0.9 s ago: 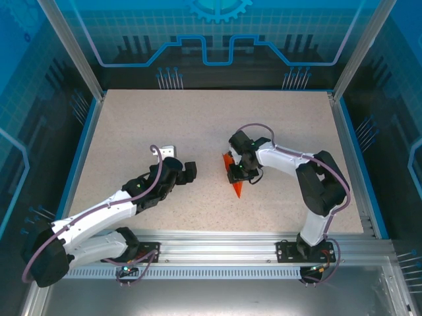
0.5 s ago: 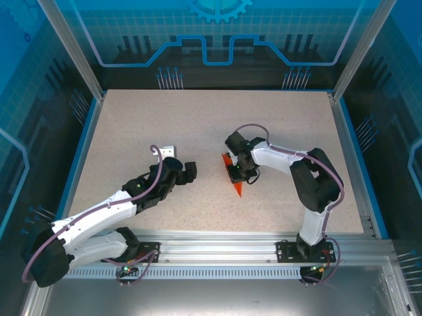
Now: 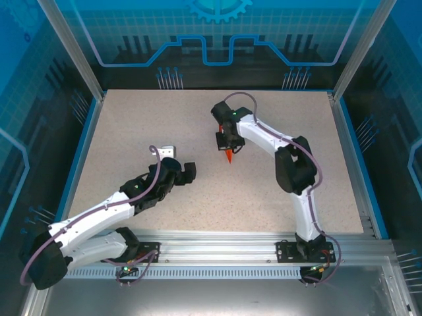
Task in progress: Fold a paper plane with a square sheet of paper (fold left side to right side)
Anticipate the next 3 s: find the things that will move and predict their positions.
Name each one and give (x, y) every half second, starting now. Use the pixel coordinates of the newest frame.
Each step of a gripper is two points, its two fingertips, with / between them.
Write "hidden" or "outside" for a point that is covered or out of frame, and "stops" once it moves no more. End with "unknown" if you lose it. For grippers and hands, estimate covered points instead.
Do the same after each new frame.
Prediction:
robot's left gripper: (166, 165)/(190, 164) (166, 166)/(190, 165) (165, 166)/(189, 166) (149, 156)/(174, 152) (122, 151)/(145, 142) (127, 154)/(150, 150) (134, 151)/(157, 149)
robot's right gripper: (228, 148)/(228, 148) (227, 147)/(228, 147) (226, 149)/(231, 148) (229, 143)/(243, 139) (275, 153)/(300, 153) (279, 155)/(302, 154) (272, 150)/(294, 147)

